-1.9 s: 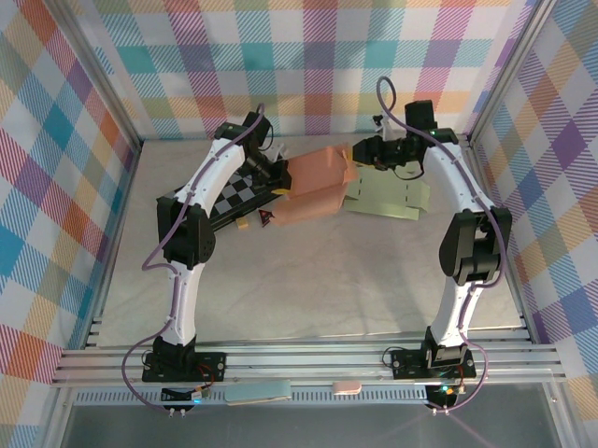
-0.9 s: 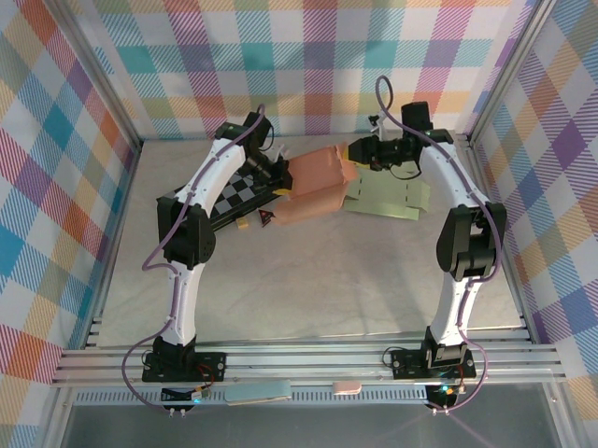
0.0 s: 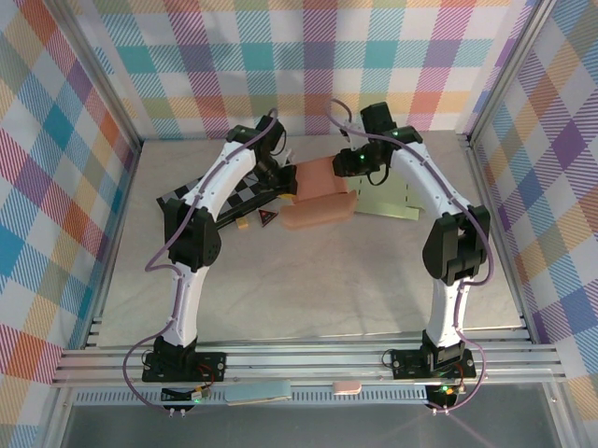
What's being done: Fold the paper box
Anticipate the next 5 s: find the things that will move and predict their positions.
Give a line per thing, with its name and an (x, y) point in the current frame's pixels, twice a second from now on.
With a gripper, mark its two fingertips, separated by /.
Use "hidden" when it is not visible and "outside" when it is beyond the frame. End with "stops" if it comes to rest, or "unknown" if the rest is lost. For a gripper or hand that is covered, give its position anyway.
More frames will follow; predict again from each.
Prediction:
salmon paper box: (319, 192) (323, 193) (327, 194) (331, 195) (331, 195) (327, 205) (322, 211) stops
robot's left gripper: (294, 197)/(295, 197) (300, 199)/(301, 199) (302, 200)/(303, 200) (302, 200)/(303, 200) (303, 200)/(303, 200) (302, 207)/(303, 207) (303, 209)/(305, 209) (304, 208)/(307, 207) (302, 207)/(308, 206) (300, 207)/(301, 207) (290, 202)/(304, 201)
robot's right gripper: (335, 171)/(343, 170) (347, 171)/(349, 170) (351, 168)/(353, 168) (349, 170)/(357, 168) (348, 171)/(356, 169) (352, 180)/(353, 180) (350, 184)/(352, 184) (352, 187)/(353, 187) stops

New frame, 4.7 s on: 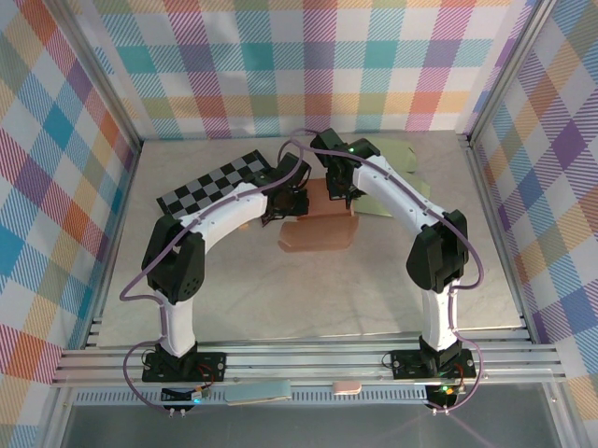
salmon paper box: (321, 215) (323, 212) (323, 211) (321, 211) (321, 210) (321, 210) (318, 211) (318, 211) (324, 209) (332, 205) (337, 213)
robot's left gripper: (294, 206)/(299, 206) (292, 193)/(307, 193) (291, 193)/(304, 192) (296, 194)/(298, 194) (287, 191)/(300, 190) (295, 190)/(300, 189) (293, 188)/(294, 188) (289, 188)/(291, 188) (283, 181)/(302, 180) (264, 172)/(279, 168) (261, 181)/(275, 177)
robot's right gripper: (352, 190)/(353, 190) (353, 190)/(354, 190) (353, 191)/(355, 191) (352, 191)/(353, 191) (352, 191)/(353, 191) (352, 192)/(353, 192) (351, 192)/(352, 192) (348, 191)/(349, 191) (354, 192)/(355, 193) (368, 216)/(368, 216) (350, 241)/(350, 242)

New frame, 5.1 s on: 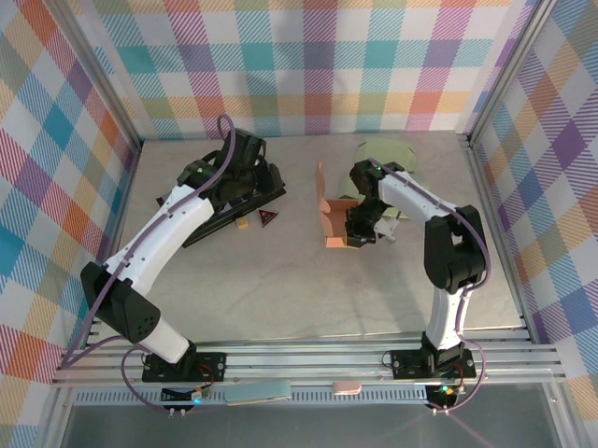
salmon paper box: (337, 216) (331, 228) (330, 229) (329, 230) (327, 230) (326, 230) (326, 227) (332, 217) (335, 228) stops
robot's left gripper: (261, 184)/(275, 180) (266, 194)/(279, 191) (286, 201)/(296, 196) (278, 204)/(287, 200) (261, 214)/(269, 211) (259, 216)/(268, 214) (260, 217)/(268, 215) (260, 223)/(269, 220) (262, 230)/(272, 227) (267, 235)/(278, 232) (282, 222)/(295, 221)
robot's right gripper: (348, 245)/(348, 246) (338, 253)/(339, 258) (340, 243)/(341, 257) (332, 192)/(346, 206) (304, 198)/(318, 202) (308, 205)/(309, 206) (328, 190)/(328, 190) (340, 188)/(340, 188) (345, 198)/(345, 198) (344, 192)/(345, 201) (366, 166)/(381, 180)

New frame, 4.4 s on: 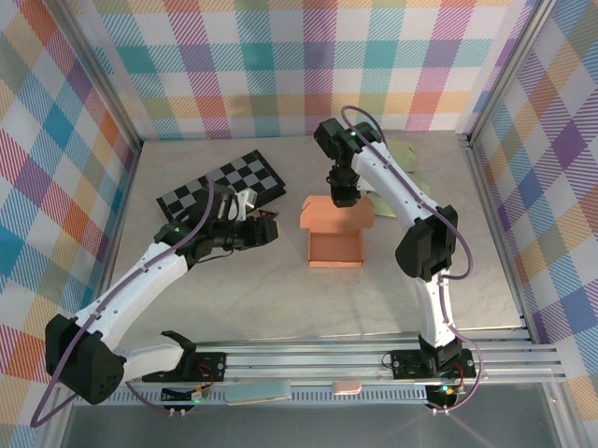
salmon paper box: (336, 231) (336, 231) (336, 231) (335, 231) (335, 231) (334, 228) (329, 222) (317, 213) (310, 209) stops
robot's left gripper: (266, 235)/(277, 232) (278, 222)/(291, 221) (290, 225)/(304, 226) (298, 218)/(311, 220) (303, 217)/(311, 218) (307, 215)/(309, 215) (304, 209)/(304, 209) (293, 199)/(294, 199) (289, 197)/(289, 197) (287, 208)/(287, 208) (287, 210)/(287, 210)
robot's right gripper: (343, 196)/(344, 203) (360, 161)/(371, 177) (371, 213)/(389, 216) (367, 219)/(381, 218) (362, 212)/(371, 211) (365, 212)/(366, 211) (357, 210)/(357, 210) (343, 202)/(343, 202) (334, 194)/(334, 194) (331, 203)/(331, 203) (328, 207)/(333, 206)

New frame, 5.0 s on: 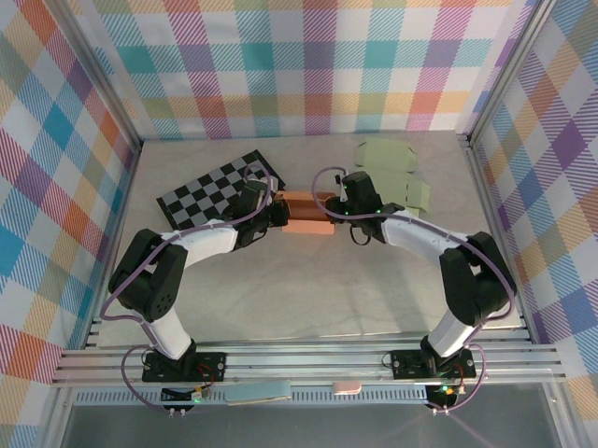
salmon paper box: (308, 213) (312, 221) (315, 228) (316, 231) (314, 231) (314, 231) (315, 231) (313, 231) (312, 235) stops
robot's left gripper: (287, 210)/(287, 210) (287, 215)/(287, 215) (292, 223)/(292, 223) (292, 228)/(293, 228) (289, 235)/(292, 235) (283, 234)/(293, 233) (265, 182)/(280, 177) (288, 217)/(300, 216) (282, 234)/(294, 233) (279, 221)/(292, 220) (283, 233)/(293, 232)
robot's right gripper: (328, 207)/(333, 206) (325, 205)/(341, 209) (346, 196)/(359, 210) (337, 214)/(346, 227) (337, 229)/(342, 236) (337, 231)/(342, 237) (339, 230)/(344, 237) (337, 230)/(345, 239) (337, 232)/(346, 240) (335, 238)/(347, 245) (334, 242)/(342, 247)

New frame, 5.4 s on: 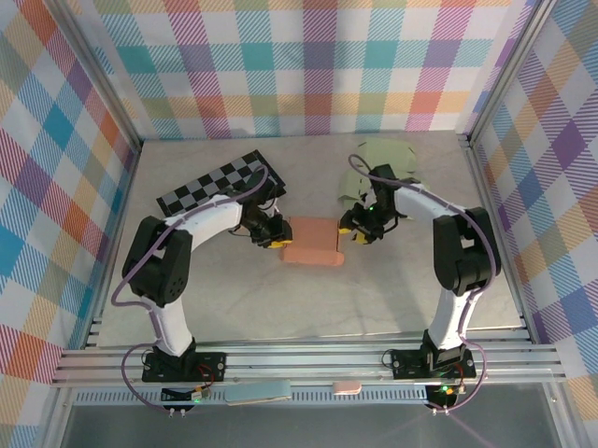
salmon paper box: (313, 241) (313, 241) (313, 241) (310, 239) (307, 236) (308, 237) (314, 245) (328, 256) (331, 255) (333, 253) (334, 250)
robot's left gripper: (283, 244)/(290, 241) (282, 232)/(291, 230) (283, 238)/(290, 236) (283, 237)/(284, 237) (279, 238)/(281, 238) (271, 207)/(278, 205) (298, 222)/(307, 234) (302, 252)/(306, 270) (310, 253)/(313, 274) (311, 253)/(315, 271) (311, 254)/(315, 267)
robot's right gripper: (342, 232)/(353, 239) (341, 225)/(354, 235) (334, 232)/(347, 243) (329, 230)/(340, 242) (314, 234)/(323, 246) (311, 229)/(317, 241) (324, 241)/(330, 256) (331, 250)/(337, 264) (335, 248)/(340, 262) (336, 245)/(341, 260) (350, 226)/(357, 248)

